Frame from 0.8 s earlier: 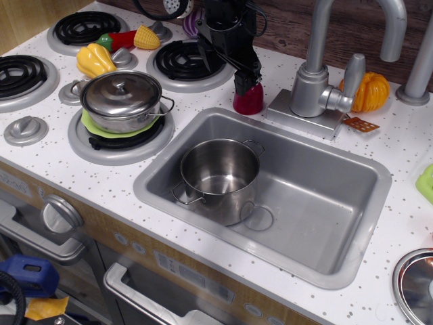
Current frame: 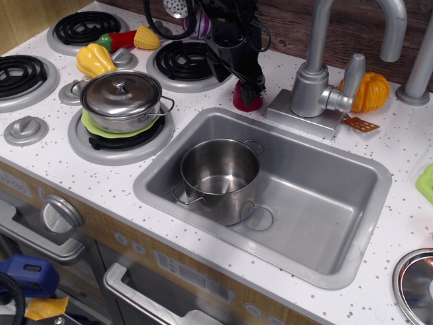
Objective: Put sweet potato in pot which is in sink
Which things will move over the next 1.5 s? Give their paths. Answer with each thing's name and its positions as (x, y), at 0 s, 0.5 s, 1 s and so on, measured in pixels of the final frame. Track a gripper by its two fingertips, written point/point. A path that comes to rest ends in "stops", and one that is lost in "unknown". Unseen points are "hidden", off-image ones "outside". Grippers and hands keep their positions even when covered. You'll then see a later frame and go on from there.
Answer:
dark red toy sweet potato: (248, 95) (248, 94) (242, 91) (226, 86)
black robot gripper: (221, 81)/(248, 103) (229, 86)/(255, 106) (228, 87)/(254, 106) (212, 82)/(240, 103)

